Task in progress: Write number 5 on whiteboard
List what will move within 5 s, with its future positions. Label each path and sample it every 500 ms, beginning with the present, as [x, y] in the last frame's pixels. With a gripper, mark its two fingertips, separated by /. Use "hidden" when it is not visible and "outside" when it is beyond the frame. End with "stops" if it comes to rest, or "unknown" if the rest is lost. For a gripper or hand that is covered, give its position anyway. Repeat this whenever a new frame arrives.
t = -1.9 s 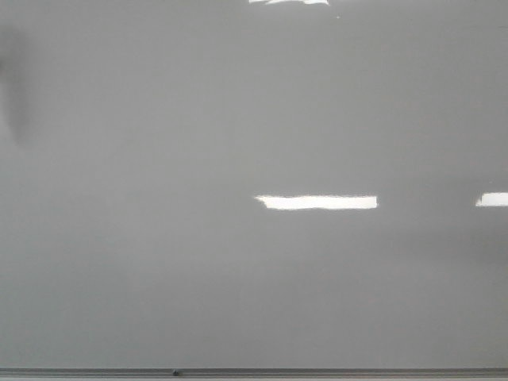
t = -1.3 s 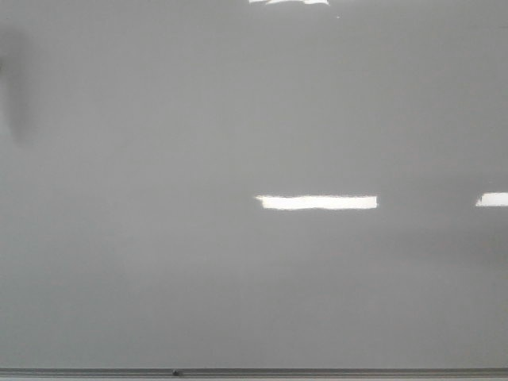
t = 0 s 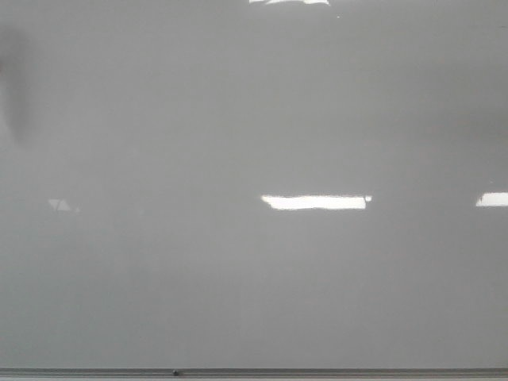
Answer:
white marker with black tip and taped magnet: hidden hidden hidden hidden hidden hidden hidden hidden hidden [25, 48] [83, 59]
robot's left gripper: outside outside outside outside outside outside outside outside outside outside [97, 86]/[98, 92]
robot's right gripper: outside outside outside outside outside outside outside outside outside outside [467, 61]/[470, 36]

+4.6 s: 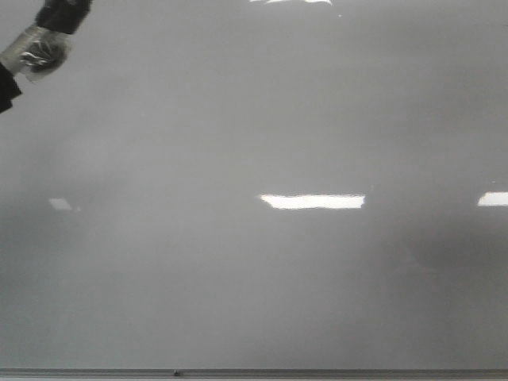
white marker with black tip and taped magnet: [25, 48] [95, 61] [165, 75] [235, 87] [308, 50] [391, 17] [464, 7] [402, 26] [373, 53] [365, 81] [377, 108]
robot's left gripper: outside [126, 93]/[127, 99] [192, 93]/[193, 100] [192, 93]/[193, 101] [149, 40]/[161, 62] outside outside outside outside outside outside
robot's right gripper: outside [442, 41]/[441, 18] [325, 61]/[324, 34] [305, 46]/[306, 37] [302, 40]/[304, 31] outside outside [439, 39]/[461, 39] [400, 54]/[420, 54] [392, 114]/[411, 113] [422, 126]/[441, 124]

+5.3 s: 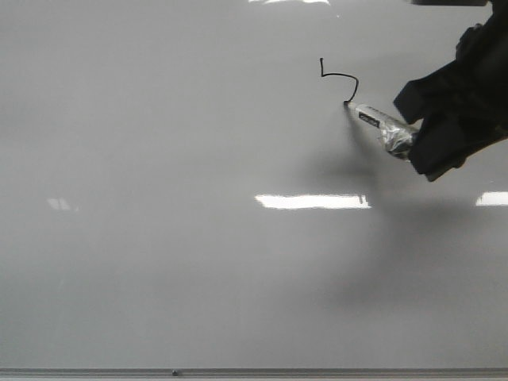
white marker with black tip and taped magnet: [389, 125] [370, 78] [365, 76] [363, 84] [353, 85] [343, 85] [349, 85] [351, 89] [353, 97] hidden hidden
robot's left gripper: outside outside outside outside outside outside outside/[265, 2] [287, 25]/[293, 31] [203, 24]/[207, 30] outside outside
robot's right gripper: [420, 155]/[439, 153] [393, 123]/[412, 121] [387, 123]/[405, 121] [393, 123]/[411, 121] [411, 105]/[430, 104] [444, 138]/[443, 122] [465, 141]/[459, 123] [467, 141]/[460, 123] outside outside outside

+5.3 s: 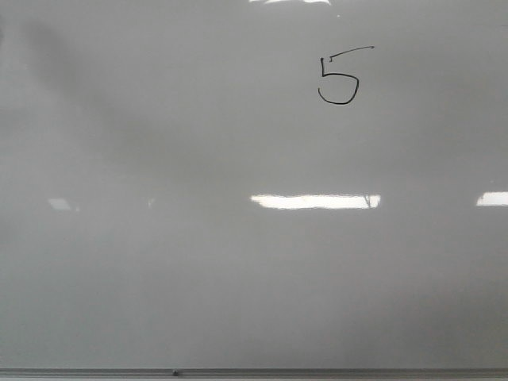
white marker with black tip and taped magnet: hidden [2, 64] [1, 95] stops

